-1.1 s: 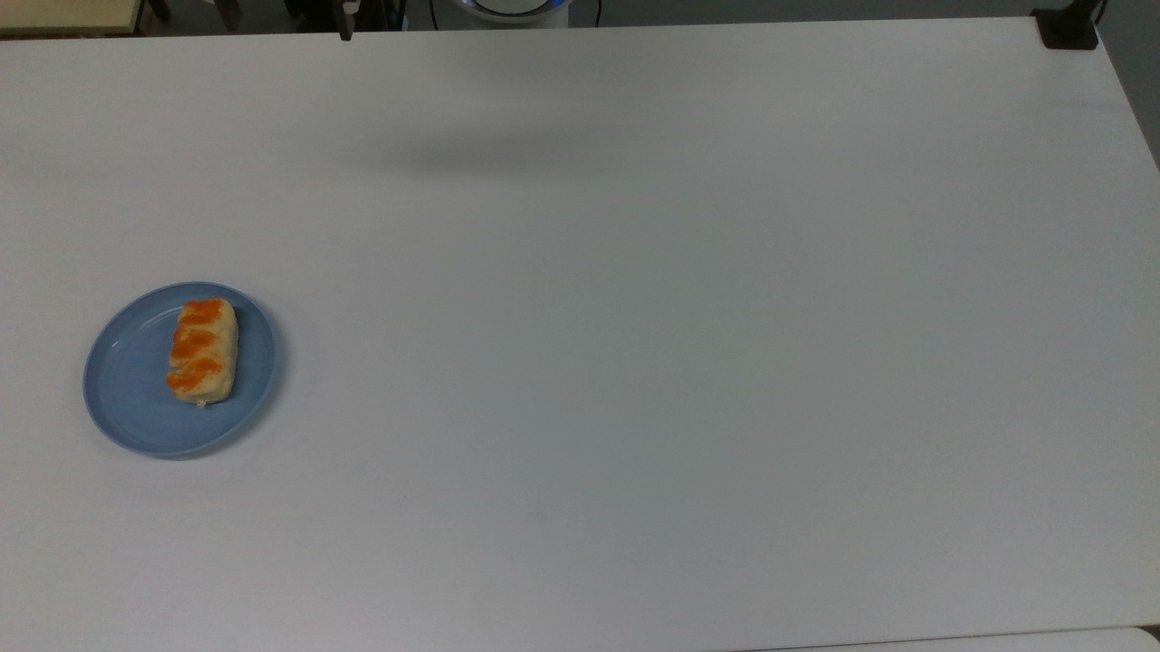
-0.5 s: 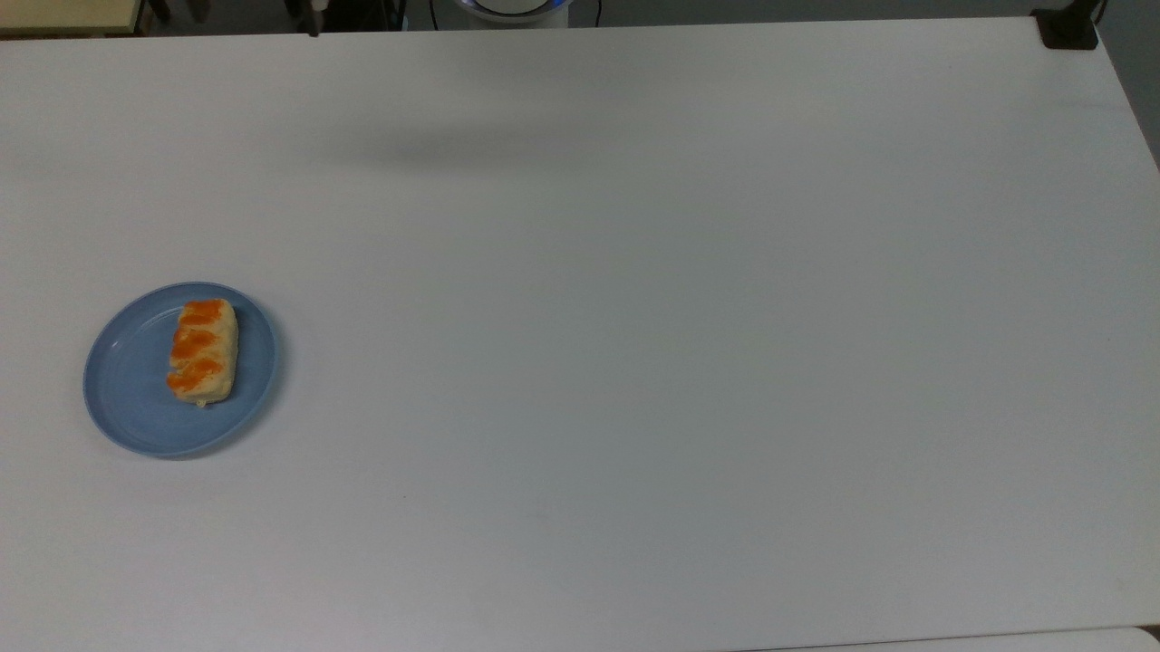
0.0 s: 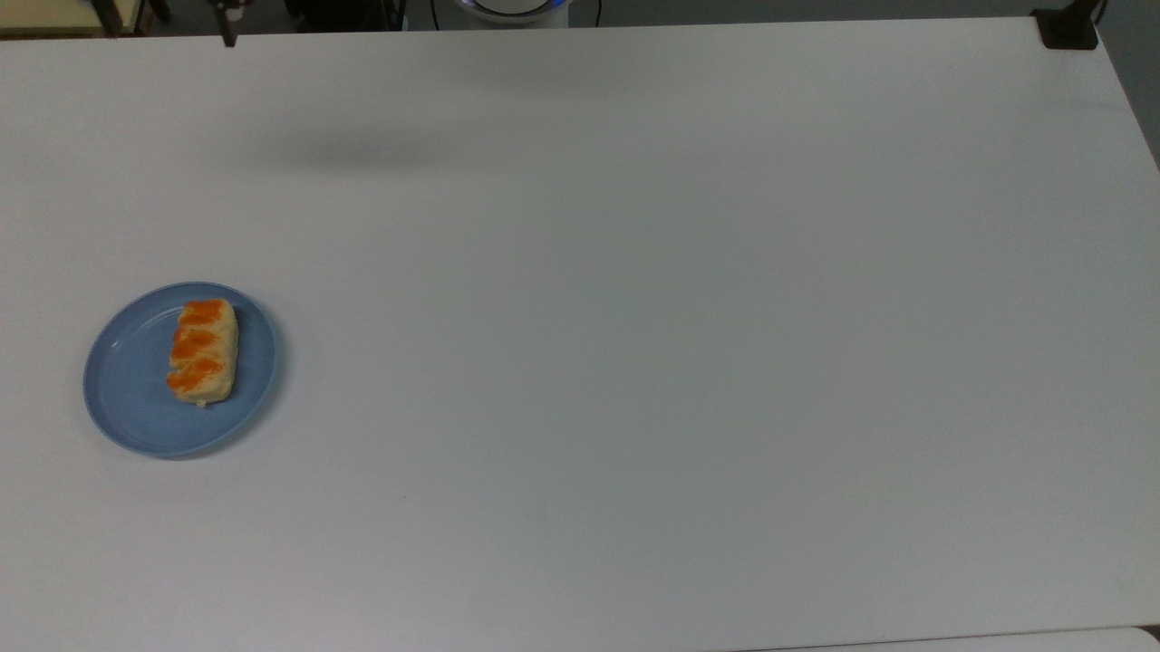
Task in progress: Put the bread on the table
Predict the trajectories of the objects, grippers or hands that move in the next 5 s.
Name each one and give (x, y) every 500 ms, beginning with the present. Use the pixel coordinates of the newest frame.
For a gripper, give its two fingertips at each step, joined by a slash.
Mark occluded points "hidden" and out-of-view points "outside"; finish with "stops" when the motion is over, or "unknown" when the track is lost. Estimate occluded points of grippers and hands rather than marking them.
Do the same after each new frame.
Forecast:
golden bread roll: (203, 351) (203, 351) (203, 351) (204, 355) (202, 349) (216, 281) (408, 239) (547, 296) (555, 322) stops
gripper: (118, 32)/(225, 40) (73, 181)/(175, 184) (120, 264)/(209, 279) (161, 316)/(239, 339) (196, 344)/(226, 353) (196, 255)/(222, 261) (407, 209)/(434, 210) (534, 278)/(558, 280) (530, 301)/(573, 306) (477, 255)/(559, 272) (310, 66)/(407, 92)

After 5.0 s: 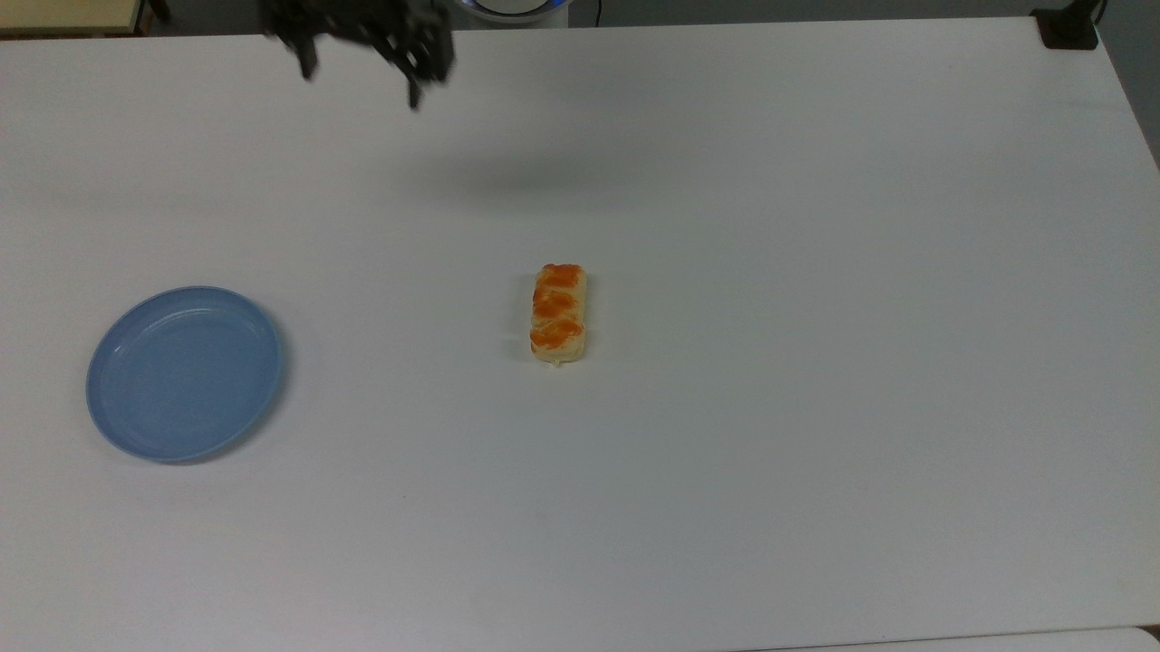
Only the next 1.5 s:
gripper: (322, 82)/(418, 109) outside outside outside

